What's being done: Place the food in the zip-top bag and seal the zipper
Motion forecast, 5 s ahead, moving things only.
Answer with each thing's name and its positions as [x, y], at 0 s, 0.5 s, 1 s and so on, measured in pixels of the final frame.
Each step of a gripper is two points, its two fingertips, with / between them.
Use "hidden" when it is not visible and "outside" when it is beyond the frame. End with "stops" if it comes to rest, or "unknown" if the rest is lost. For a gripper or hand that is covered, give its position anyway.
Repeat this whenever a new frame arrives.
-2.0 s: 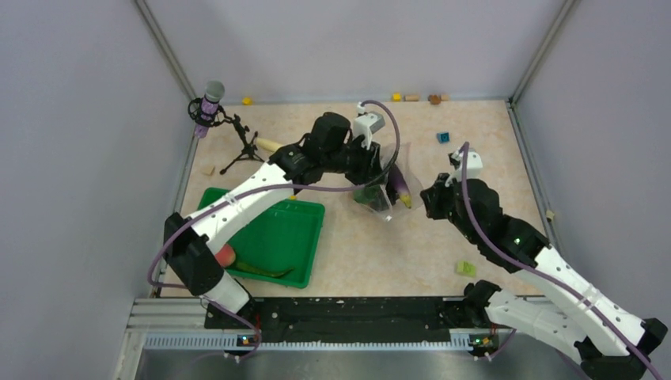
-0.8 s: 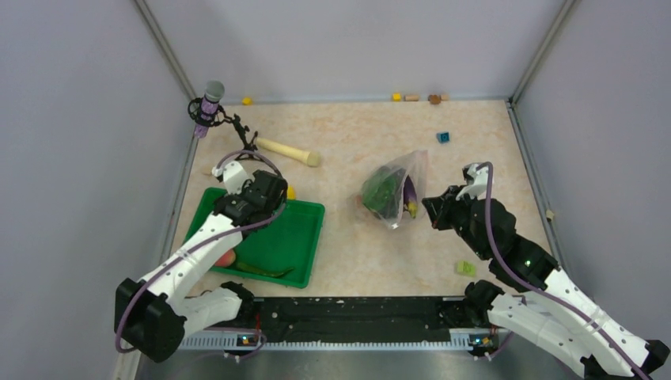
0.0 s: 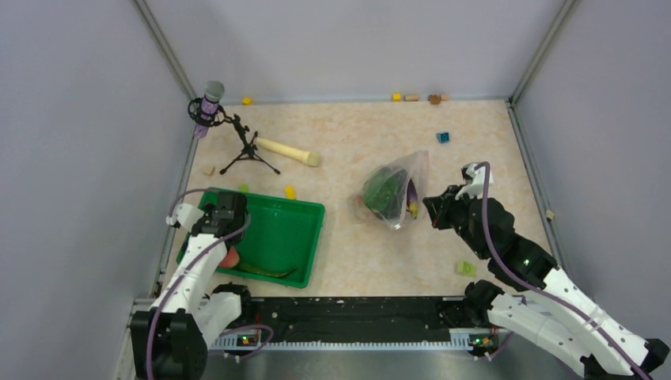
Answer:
pink-orange peach: [226, 256] [238, 256] [246, 254] [254, 254] [259, 255] [262, 253] [268, 237] [323, 204] [379, 173] [413, 185] [420, 181]
robot's left gripper: [207, 252]/[220, 224] [215, 250]/[228, 224] [227, 245]/[241, 221] [242, 238]/[257, 215] [243, 255]/[263, 232] [252, 257]/[269, 241] [259, 240]/[275, 225] [314, 198]/[333, 192] [372, 165]/[394, 171] [417, 178]/[435, 192] [418, 173]/[437, 187]

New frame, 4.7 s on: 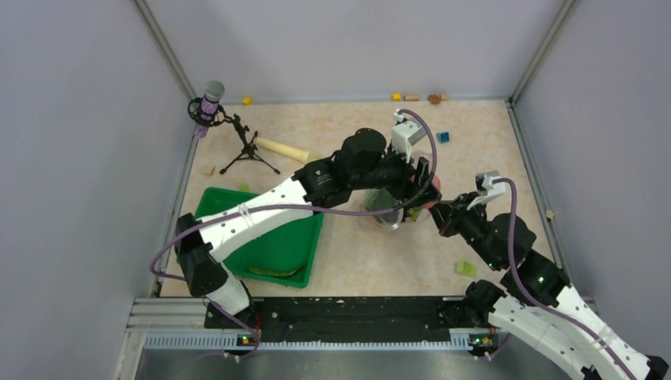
pink-orange peach: [427, 191] [415, 174] [410, 192] [410, 185] stops
robot's left gripper: [424, 180]/[441, 194] [411, 169]/[432, 183] [404, 164]/[431, 182] [386, 168]/[413, 188] [284, 186]/[316, 179] [224, 221]/[245, 197] [198, 254]/[211, 226] [195, 258]/[202, 228] [197, 254]/[202, 224] [206, 251]/[211, 230] [211, 244]/[216, 225]

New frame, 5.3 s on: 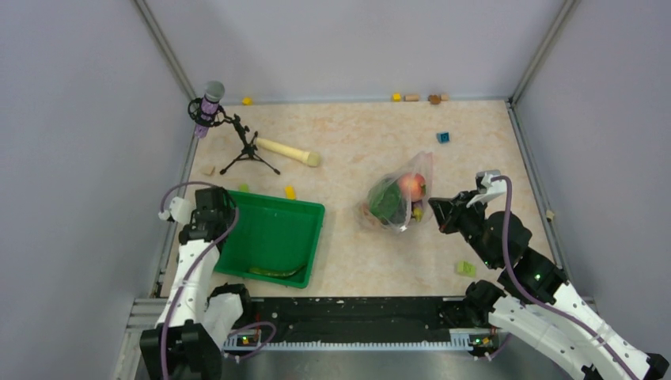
clear zip-top bag: [397, 194] [397, 194] [397, 196] [394, 193] [391, 194] [391, 195] [392, 195] [394, 194] [396, 194] [398, 198] [404, 222]
pink-orange peach: [412, 187] [412, 187] [412, 188] hidden hidden hidden [392, 178] [395, 178] [398, 179] hidden [415, 215]
red tomato: hidden [289, 186] [362, 179] [403, 179] [404, 170] [403, 182] [397, 194] [398, 201] [403, 202] [406, 203] [409, 223]
green leafy vegetable: [385, 200] [385, 200] [385, 204] [381, 204] [377, 205] [376, 206] [376, 208] [378, 211] hidden hidden [390, 226]
purple eggplant: [410, 207] [410, 207] [410, 208] [406, 205] [403, 204] [403, 205] [405, 204] [408, 203] hidden hidden [413, 240]
robot's left gripper: [219, 232]/[227, 214] [282, 192]/[295, 187] [352, 180]/[363, 191] [394, 173]/[407, 189] [390, 160]/[406, 176] [389, 177]/[403, 194] [385, 181]/[404, 209] [376, 212]/[395, 241] [393, 215]/[412, 236] [405, 214]/[405, 214] [394, 225]/[394, 225]
robot's right gripper: [431, 197]/[431, 197] [430, 198]/[430, 198] [423, 201]/[423, 201] [424, 194]/[424, 194] [418, 190]/[418, 190] [422, 189]/[422, 189] [422, 189]/[422, 189] [421, 191]/[421, 191] [422, 191]/[422, 191] [426, 193]/[426, 193] [433, 195]/[446, 189]

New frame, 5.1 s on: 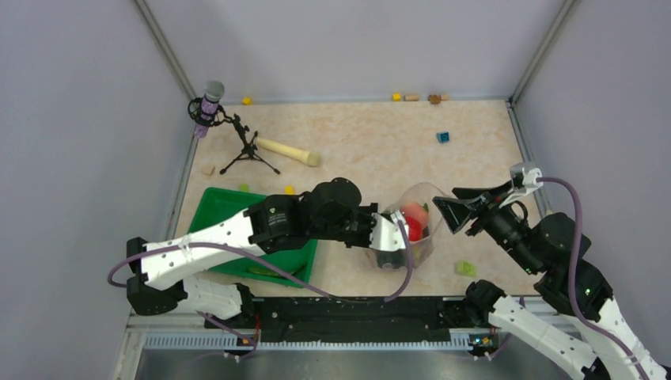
clear zip-top bag: [406, 227] [399, 233] [404, 227] [418, 221] [417, 225] [417, 226] [418, 226] [419, 226] [418, 226] [415, 227] [410, 231]
pink-orange peach: [415, 215] [408, 224] [415, 214] [431, 212] [429, 214] [429, 214] [429, 214] [429, 214] [429, 215] [426, 216] [423, 219]
red tomato: [410, 228] [395, 235] [401, 224] [419, 227] [419, 232] [419, 233] [420, 233] [420, 233] [419, 234] [414, 237] [409, 236]
purple eggplant: [413, 240] [399, 251] [402, 243] [416, 241] [415, 246] [415, 247] [416, 247] [416, 247] [415, 248] [414, 250] [409, 250]
robot's left gripper: [387, 228]/[387, 228] [368, 226]/[368, 226] [367, 205]/[367, 205] [368, 181]/[376, 218] [356, 201]/[372, 234] [372, 201]/[379, 234] [383, 213]/[384, 236] [389, 217]/[389, 229] [388, 226]/[388, 226] [383, 223]/[383, 223] [375, 222]/[375, 222]
robot's right gripper: [435, 195]/[451, 188] [420, 210]/[439, 203] [447, 198]/[447, 198] [461, 197]/[461, 197] [458, 201]/[458, 201] [458, 201]/[458, 201] [458, 201]/[458, 201] [459, 202]/[459, 202] [450, 203]/[463, 201] [405, 219]/[421, 194] [368, 213]/[375, 195]

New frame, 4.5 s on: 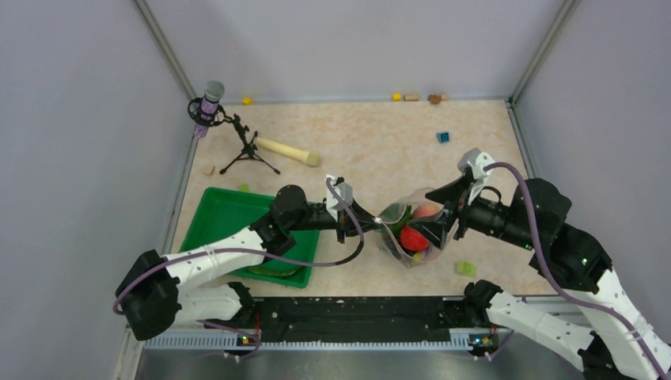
clear zip-top bag: [415, 227] [410, 231] [405, 233] [405, 233] [402, 233] [396, 231] [391, 229] [387, 228] [377, 224] [370, 221] [365, 218]
pink-orange peach: [426, 216] [424, 219] [416, 220] [416, 222] [416, 221] [413, 219] [406, 218] [399, 217] [391, 212] [384, 206] [379, 204]
red tomato: [414, 237] [409, 236] [404, 238] [404, 238] [402, 238] [399, 230] [392, 229] [383, 227] [372, 221] [364, 216] [358, 213]
green leafy vegetable: [396, 224] [387, 229] [383, 232] [382, 233] [380, 233] [375, 227] [368, 223] [364, 216] [358, 209] [351, 205] [346, 203]
purple eggplant: [414, 250] [409, 250] [405, 252] [405, 252] [404, 252] [403, 248] [401, 246] [396, 245] [390, 241] [382, 237] [377, 234]
bunch of small red fruit: hidden hidden hidden hidden hidden hidden [405, 255] [403, 255] [394, 253] [388, 249] [384, 247]
robot's left gripper: [384, 223]/[384, 223] [376, 222]/[376, 222] [372, 223]/[372, 223] [374, 220]/[374, 220] [374, 219]/[374, 219] [362, 210]/[362, 210] [355, 205]/[355, 205] [346, 196]/[346, 196] [333, 189]/[333, 189] [323, 185]/[323, 185] [317, 184]/[317, 184]
robot's right gripper: [407, 218]/[424, 195] [370, 214]/[377, 195] [359, 215]/[364, 204] [362, 220]/[364, 213] [365, 214]/[365, 214] [372, 208]/[372, 208] [376, 207]/[376, 207] [379, 210]/[379, 210] [382, 211]/[382, 211] stops

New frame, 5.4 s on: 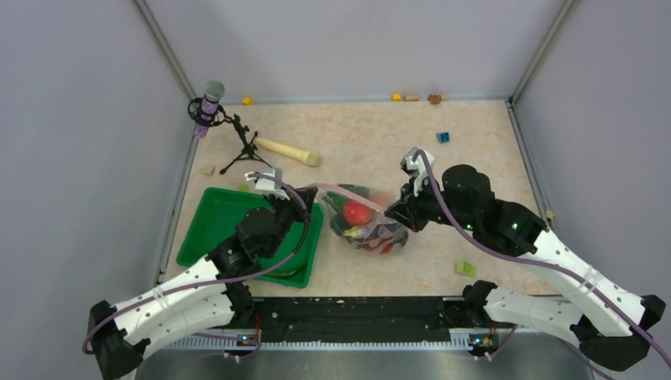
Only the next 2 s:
clear zip-top bag: [364, 218] [359, 216] [361, 223] [331, 257] [328, 260]
pink-orange peach: [379, 204] [373, 201] [373, 219] [338, 262] [333, 266]
red tomato: [356, 212] [351, 210] [355, 222] [312, 264] [309, 268]
green leafy vegetable: [344, 203] [338, 201] [346, 206] [335, 235] [333, 237]
purple eggplant: [376, 233] [372, 230] [372, 241] [365, 264] [365, 267]
bunch of small red fruit: [383, 246] [378, 243] [377, 252] [364, 243] [363, 242]
robot's left gripper: [313, 186]/[313, 186] [305, 186]/[305, 186] [289, 190]/[318, 190] [261, 183]/[289, 178] [244, 190]/[273, 177]
robot's right gripper: [388, 210]/[388, 210] [395, 211]/[395, 211] [388, 225]/[408, 208] [386, 210]/[412, 195] [416, 189]/[449, 189]

